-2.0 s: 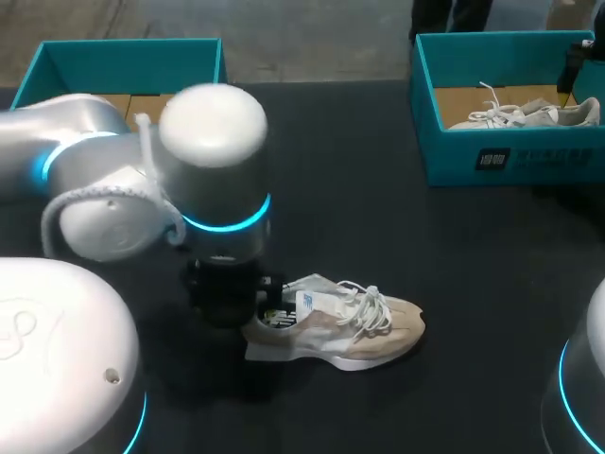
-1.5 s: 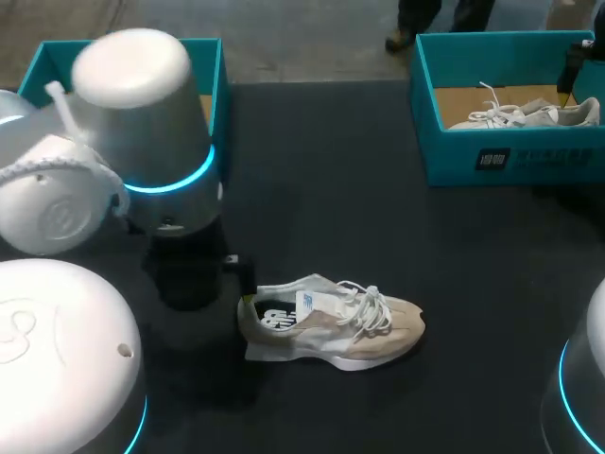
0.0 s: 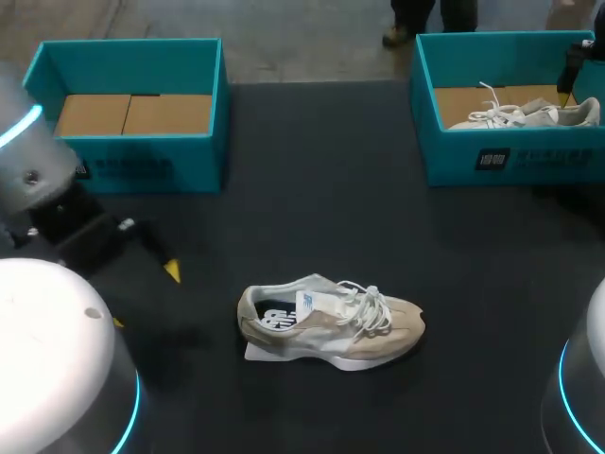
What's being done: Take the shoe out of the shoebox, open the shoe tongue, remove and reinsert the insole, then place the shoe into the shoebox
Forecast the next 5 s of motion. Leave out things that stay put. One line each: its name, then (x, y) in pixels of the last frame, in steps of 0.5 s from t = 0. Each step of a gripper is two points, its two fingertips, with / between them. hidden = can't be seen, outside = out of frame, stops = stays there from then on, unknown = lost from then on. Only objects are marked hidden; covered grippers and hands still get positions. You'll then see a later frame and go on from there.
robot's left gripper: (173, 282)/(123, 321) (151, 270)/(114, 317) (149, 289)/(121, 338) (147, 298)/(127, 344) (150, 310)/(132, 354) (157, 307)/(141, 352) (158, 302)/(141, 346) (158, 301)/(150, 344) (182, 300)/(177, 345) (203, 301)/(198, 346) (215, 302)/(213, 346)

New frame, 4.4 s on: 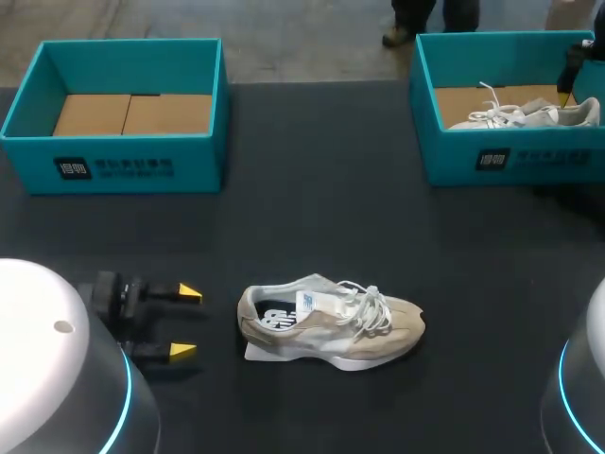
robot's left gripper: (200, 302)/(195, 347) (212, 301)/(210, 345) (224, 301)/(223, 345) (234, 299)/(234, 342) (239, 298)/(238, 341) (247, 300)/(244, 343) (257, 301)/(252, 344) (262, 304)/(257, 346) (270, 305)/(265, 347) (275, 305)/(271, 347) (275, 306)/(270, 349)

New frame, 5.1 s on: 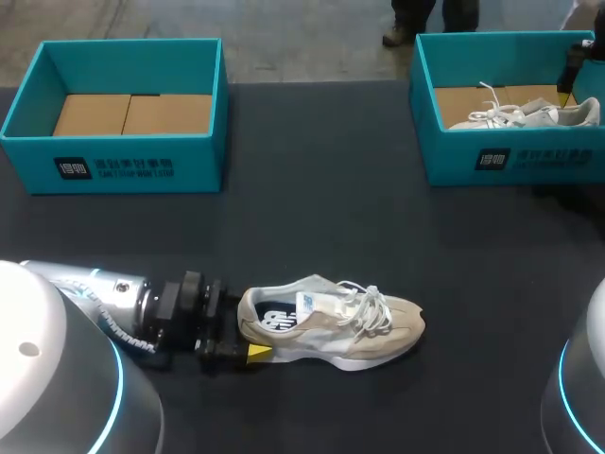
robot's right gripper: (564, 106)/outside (564, 106)/outside (564, 106)/outside (564, 106)/outside (564, 106)/outside (564, 106)/outside (547, 104)/(599, 114) (493, 114)/(545, 128) (496, 119)/(549, 134) (428, 156)/(481, 167) (399, 185)/(453, 198)

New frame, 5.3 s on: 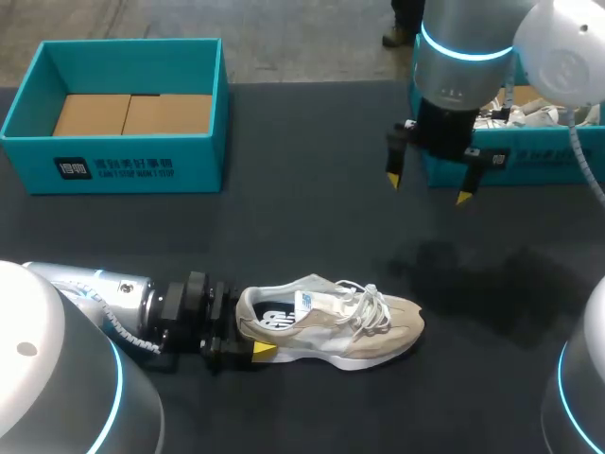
robot's right gripper: (400, 185)/(454, 199) (360, 209)/(414, 218) (310, 246)/(366, 251) (302, 244)/(358, 248) (284, 275)/(340, 273) (275, 299)/(331, 289) (277, 305)/(329, 289) (287, 310)/(337, 291) (294, 314)/(341, 293) (302, 313)/(349, 292) (312, 310)/(360, 291)

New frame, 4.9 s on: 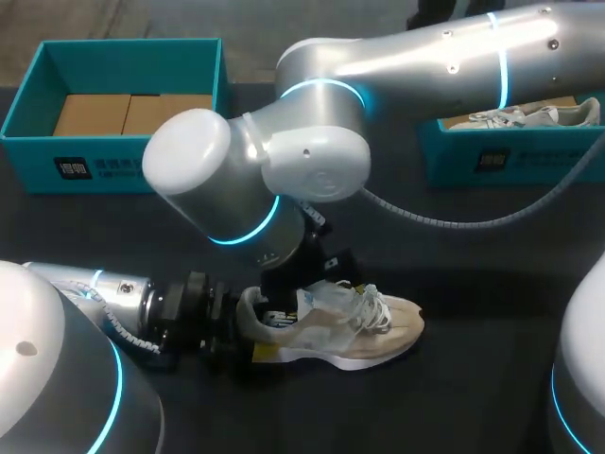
robot's right gripper: (310, 311)/(358, 292) (312, 307)/(361, 289) (325, 303)/(349, 297) (331, 298)/(333, 297) (350, 300)/(351, 300) (400, 317)/(402, 317) (406, 322)/(410, 325) (376, 300)/(419, 319) (343, 271)/(403, 282) (328, 260)/(361, 257) (313, 266)/(313, 266)

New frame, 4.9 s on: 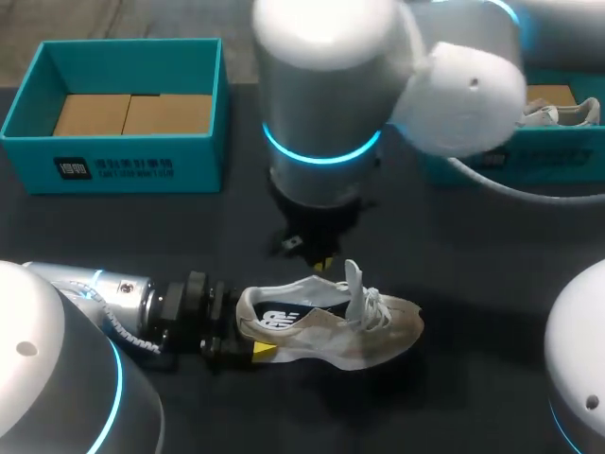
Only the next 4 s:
robot's right gripper: (320, 265)/(320, 265) (307, 263)/(307, 263) (278, 282)/(278, 282) (275, 282)/(275, 282) (280, 305)/(280, 305) (294, 313)/(294, 313) (309, 319)/(309, 319) (323, 319)/(323, 319) (328, 324)/(331, 310)

